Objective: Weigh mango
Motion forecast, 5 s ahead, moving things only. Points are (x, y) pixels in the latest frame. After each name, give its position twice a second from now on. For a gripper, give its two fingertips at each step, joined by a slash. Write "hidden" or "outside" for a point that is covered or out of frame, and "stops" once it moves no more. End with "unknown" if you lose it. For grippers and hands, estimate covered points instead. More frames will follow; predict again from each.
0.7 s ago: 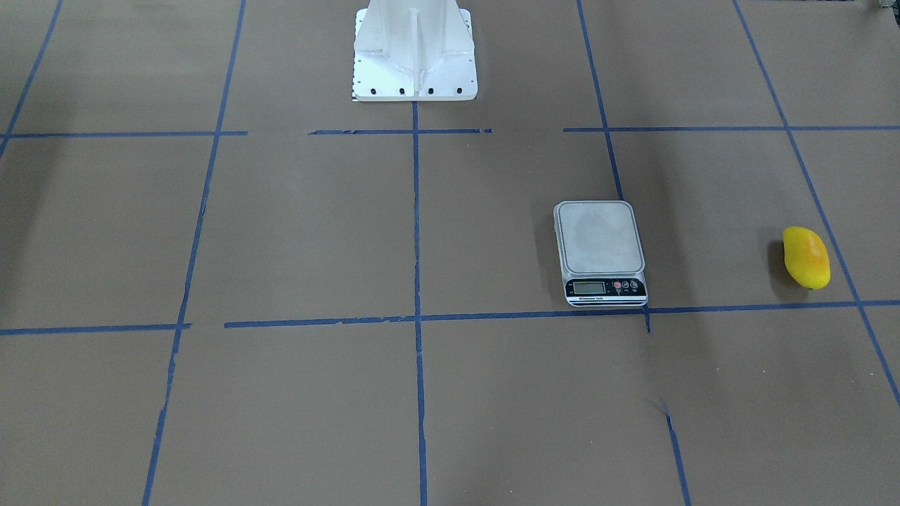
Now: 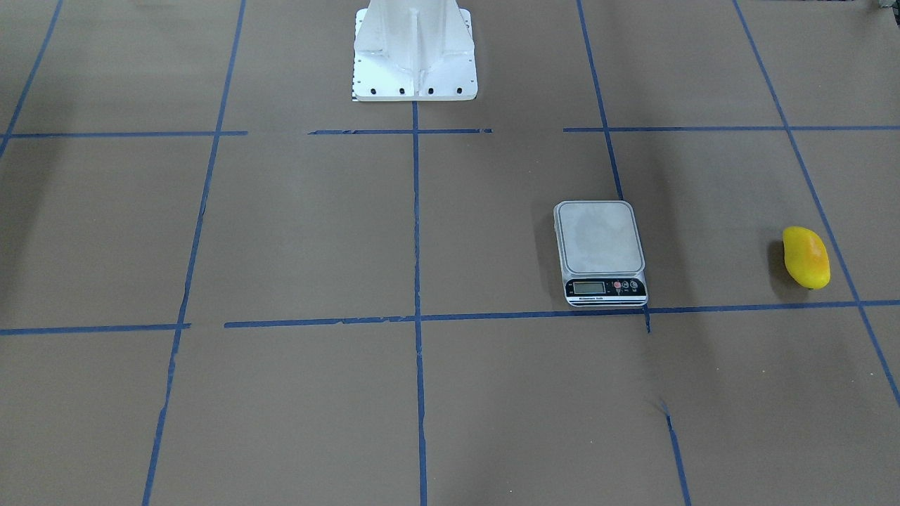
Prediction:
yellow mango: (806, 257) (806, 257) (806, 257) (806, 257) (806, 257) (802, 258) (792, 258) (745, 251) (684, 241) (623, 231) (612, 231)
black robot gripper: outside outside outside outside outside (793, 233)/(802, 262) (781, 235)/(791, 264) (735, 230)/(745, 259) (676, 222)/(685, 251) (616, 213)/(626, 243) (605, 213)/(615, 245)

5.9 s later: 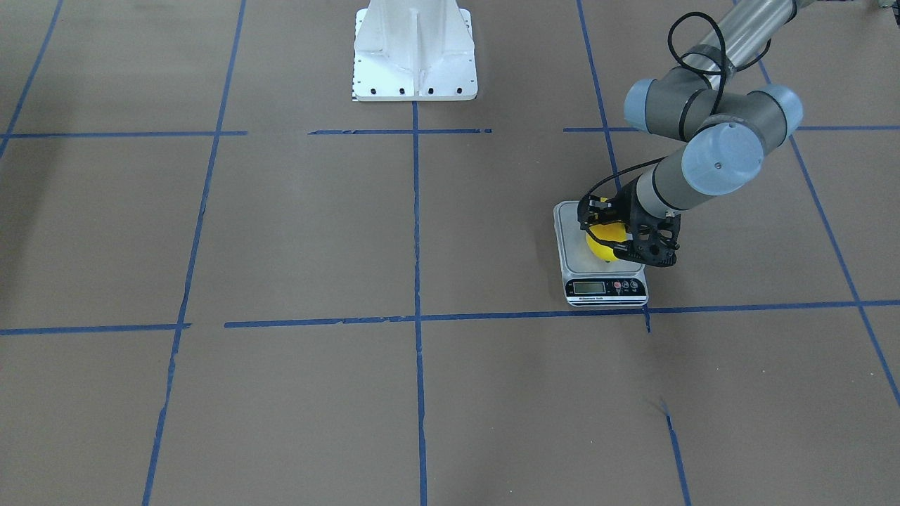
black robot gripper: (600, 215)/(609, 250) (661, 215)/(670, 247) (722, 215)/(732, 244) outside outside outside outside outside outside outside outside

